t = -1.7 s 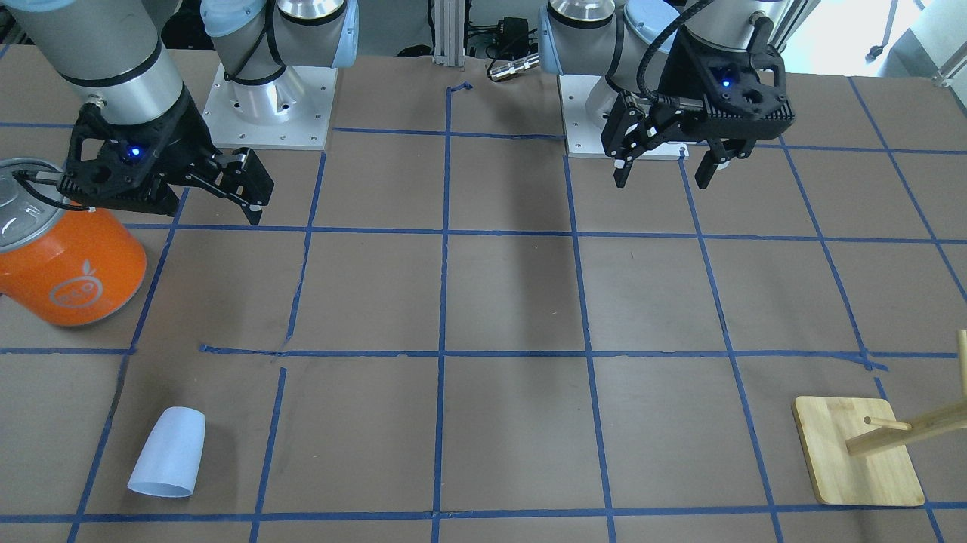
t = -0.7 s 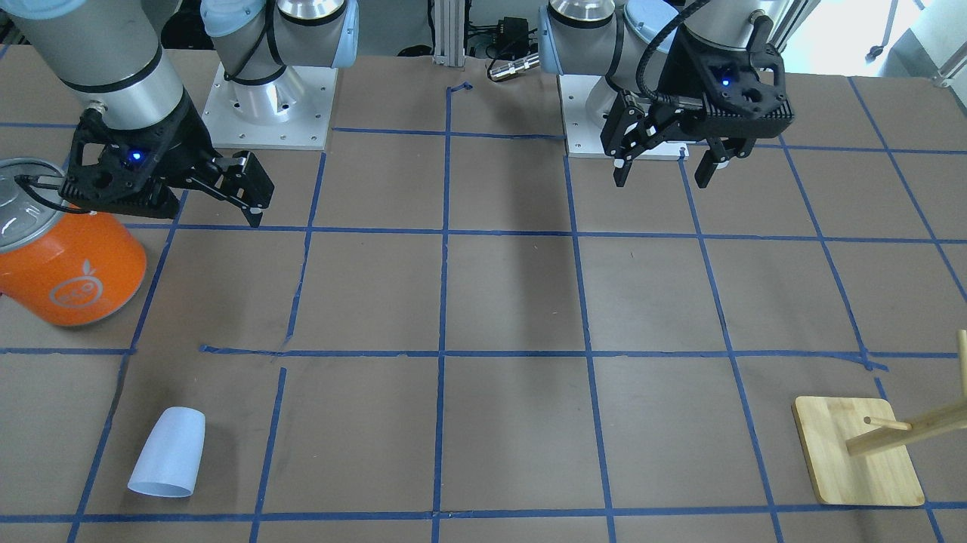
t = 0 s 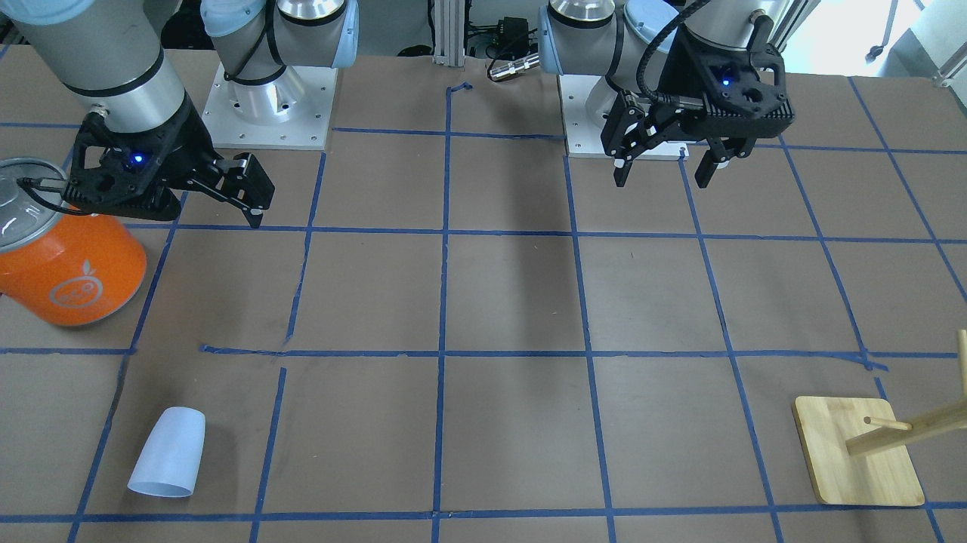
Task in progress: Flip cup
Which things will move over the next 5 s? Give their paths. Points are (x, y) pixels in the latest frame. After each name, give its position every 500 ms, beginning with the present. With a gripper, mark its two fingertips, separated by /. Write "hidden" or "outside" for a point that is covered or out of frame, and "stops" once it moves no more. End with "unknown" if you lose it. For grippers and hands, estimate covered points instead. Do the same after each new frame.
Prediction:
light blue cup: (169, 452) (169, 452) (169, 452) (169, 452) (169, 452) (169, 452) (181, 454) (197, 457) (236, 451) (339, 423) (442, 395)
robot's right gripper: (256, 222)/(181, 214) (253, 236)/(179, 226) (235, 292)/(161, 282) (211, 382)/(138, 378) (205, 420)/(141, 417) (208, 438)/(146, 434) (207, 457)/(146, 453) (210, 465)/(159, 462) (268, 460)/(213, 464) (406, 413)/(355, 434) (471, 380)/(444, 416)

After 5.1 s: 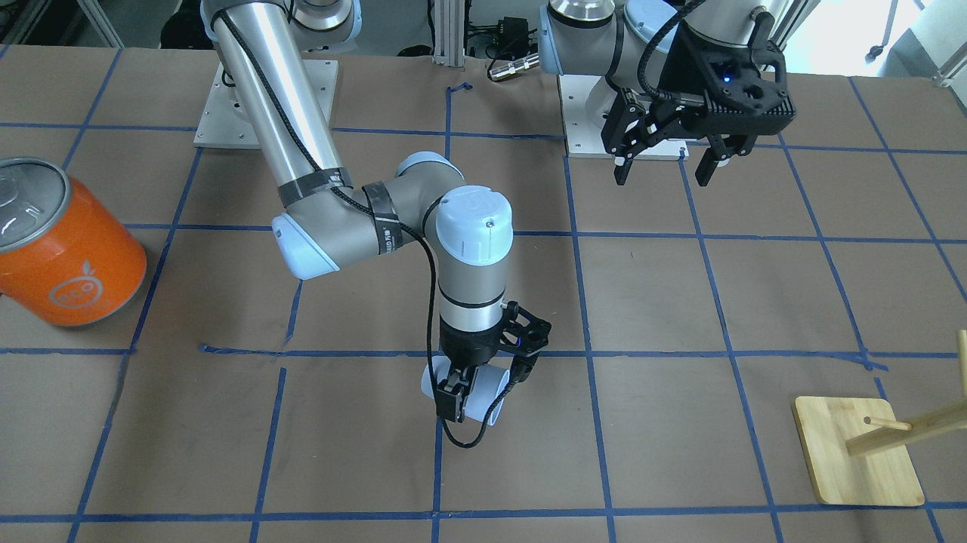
light blue cup: (465, 389) (489, 381) (502, 369) (507, 365) (508, 368) (509, 373) stops
robot's left gripper: (696, 182)/(621, 181) (696, 182)/(622, 181) (696, 182)/(621, 181) (696, 182)/(621, 181) (695, 182)/(621, 181) (695, 182)/(621, 181) (700, 186)/(627, 186) (717, 224)/(651, 225) (673, 330)/(621, 330) (586, 372)/(549, 369) (549, 378)/(518, 371)
robot's right gripper: (478, 378)/(458, 416) (492, 371)/(489, 410) (501, 359)/(502, 397) (508, 355)/(510, 392) (509, 353)/(511, 395) (513, 350)/(515, 395) (509, 348)/(497, 393) (415, 394)/(355, 429) (281, 357)/(199, 369) (263, 259)/(184, 252) (269, 244)/(193, 233)

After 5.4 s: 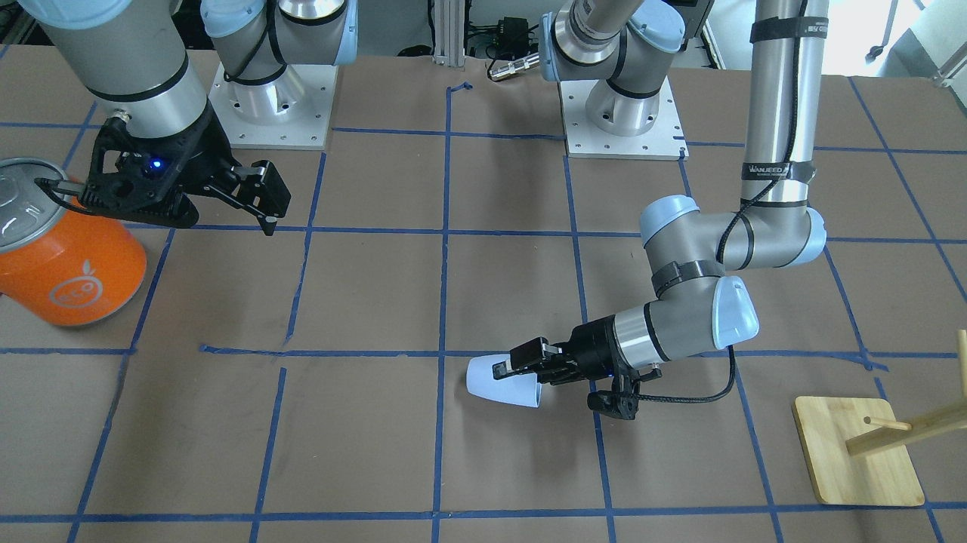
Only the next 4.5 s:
light blue cup: (505, 380) (513, 390) (562, 411) (666, 439) (697, 426) (703, 424) stops
robot's left gripper: (515, 380)/(492, 372) (499, 379)/(497, 379) (539, 410)/(536, 409) (664, 441)/(661, 441) (683, 428)/(680, 428) (703, 430)/(690, 431) (729, 420)/(669, 423) (725, 325)/(655, 326) (728, 211)/(655, 209) (712, 185)/(636, 184)
robot's right gripper: (270, 227)/(194, 216) (250, 213)/(174, 199) (236, 214)/(161, 199) (258, 214)/(182, 202) (266, 216)/(190, 205) (263, 215)/(187, 204) (265, 215)/(189, 204) (264, 215)/(189, 204) (265, 211)/(190, 200) (263, 203)/(187, 192)

